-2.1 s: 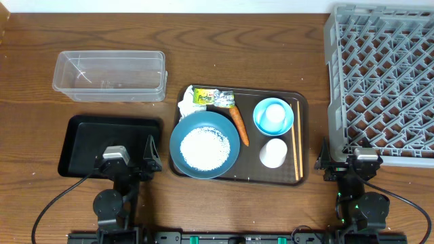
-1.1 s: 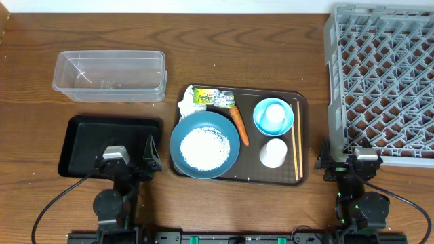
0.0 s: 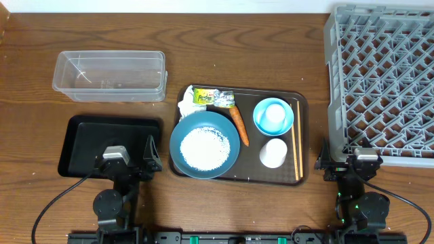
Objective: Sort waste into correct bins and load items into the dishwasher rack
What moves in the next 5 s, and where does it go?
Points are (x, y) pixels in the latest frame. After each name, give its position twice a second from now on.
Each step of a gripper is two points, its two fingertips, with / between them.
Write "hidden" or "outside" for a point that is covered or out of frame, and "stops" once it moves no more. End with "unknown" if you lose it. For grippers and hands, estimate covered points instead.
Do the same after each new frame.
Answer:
robot's left gripper: (116, 139)/(151, 137) (131, 137)/(162, 138) (148, 136)/(170, 140) (159, 131)/(185, 127) (197, 130)/(230, 138) (209, 127)/(241, 134) (217, 139)/(248, 151) (224, 137)/(253, 154) (224, 136)/(253, 152) (219, 139)/(245, 152) (221, 143)/(242, 153)

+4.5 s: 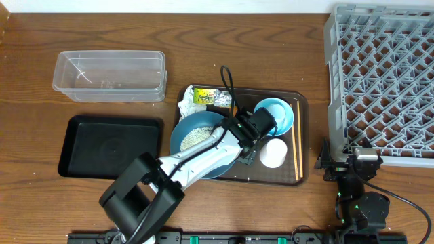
large blue plate: (205, 145) (205, 145) (205, 145) (203, 145) (202, 143) (200, 141) (195, 136) (189, 128) (175, 123) (150, 122) (137, 121)
white rice: (205, 148) (205, 148) (205, 148) (203, 148) (202, 146) (200, 144) (196, 139) (191, 131) (177, 128) (151, 133) (138, 135)
robot's left gripper: (219, 139)/(245, 152) (221, 143)/(242, 153) (220, 147)/(239, 156) (223, 150)/(236, 156) (228, 152)/(233, 154) (230, 151)/(230, 152) (234, 151)/(234, 151) (235, 145)/(236, 146) (203, 121)/(204, 121) (176, 107)/(176, 107) (161, 103)/(161, 103)

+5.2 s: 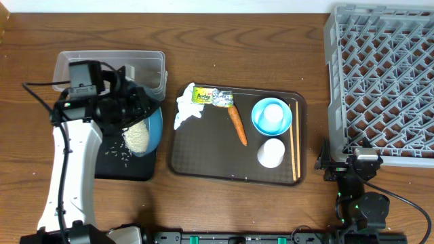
large blue plate: (136, 121) (129, 121) (119, 124) (110, 128) (108, 124) (106, 121) (115, 134) (125, 136) (168, 137) (189, 138) (203, 138)
white rice: (136, 135) (122, 144) (119, 150) stops
robot's left gripper: (157, 103)/(158, 102) (134, 102)/(135, 101) (109, 104)/(109, 103) (102, 108)/(102, 107) (100, 104)/(100, 104) (99, 105)/(99, 105) (111, 118)/(111, 117) (134, 122)/(135, 121) (196, 125)/(197, 126) (234, 139)/(235, 139) (234, 143)/(235, 144)

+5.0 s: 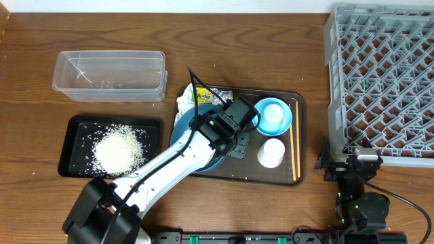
robot's left gripper: (234, 143)/(235, 144) (230, 144)/(236, 146) (162, 121)/(198, 119) (67, 160)/(93, 126) (72, 161)/(98, 128) stops
robot's right gripper: (324, 137)/(363, 138) (324, 137)/(363, 138) (325, 137)/(363, 138) (324, 137)/(363, 138) (316, 136)/(351, 130) (313, 142)/(333, 129) (289, 123)/(318, 116) (249, 128)/(282, 117) (251, 136)/(284, 127) (252, 145)/(284, 141) (255, 145)/(287, 142)

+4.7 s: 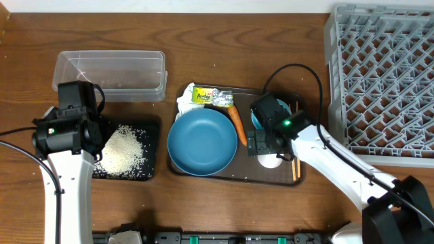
pale pink cup: (271, 153) (271, 153) (271, 153) (272, 154) (274, 150) (308, 124) (378, 98) (431, 104) (428, 117) (425, 129) (423, 140)
robot's right gripper: (254, 145)/(286, 142) (256, 145)/(286, 143) (259, 144)/(287, 143) (262, 145)/(286, 144) (265, 144)/(285, 144) (303, 113)/(324, 119) (400, 83)/(418, 99) outside outside outside (364, 53)/(387, 60)

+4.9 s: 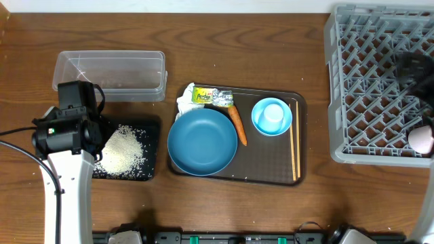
light blue cup: (273, 116) (273, 116) (273, 116) (273, 116) (273, 116) (273, 116) hidden hidden hidden hidden (424, 104)
robot's right gripper: (395, 51)/(421, 65) (277, 87)/(308, 88) (261, 102)/(292, 103) (254, 112)/(283, 112) (258, 115)/(285, 115) (263, 115)/(282, 115) (268, 95)/(289, 96) (371, 57)/(394, 67) outside outside outside

